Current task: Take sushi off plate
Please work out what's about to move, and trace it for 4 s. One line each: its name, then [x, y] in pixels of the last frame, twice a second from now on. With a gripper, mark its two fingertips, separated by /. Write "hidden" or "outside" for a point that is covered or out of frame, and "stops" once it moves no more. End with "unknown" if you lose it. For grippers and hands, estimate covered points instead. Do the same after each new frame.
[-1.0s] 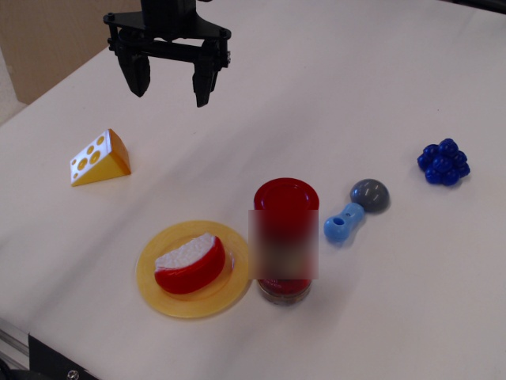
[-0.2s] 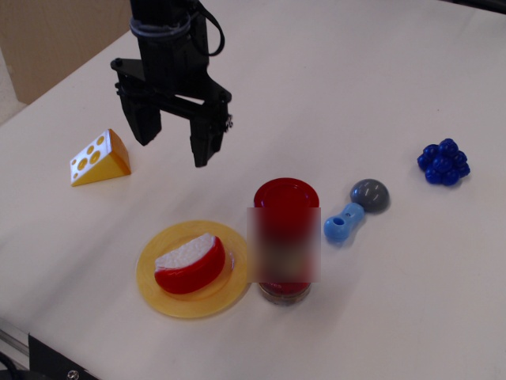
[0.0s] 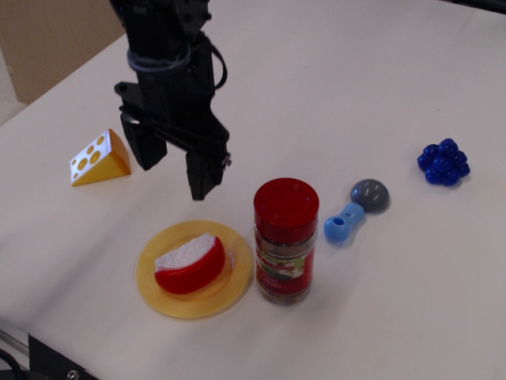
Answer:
red and white toy sushi: [191, 264] [191, 264] [191, 264] [189, 261] [182, 245] [206, 164] [238, 141] [283, 122] [301, 122]
black robot gripper: [147, 169]/[198, 199] [147, 215]/[194, 254] [148, 260]/[191, 309] [150, 257]/[191, 300] [152, 252]/[186, 280] [179, 179]/[218, 197] [216, 155]/[253, 169] [261, 135]/[298, 147] [265, 127]/[315, 142]

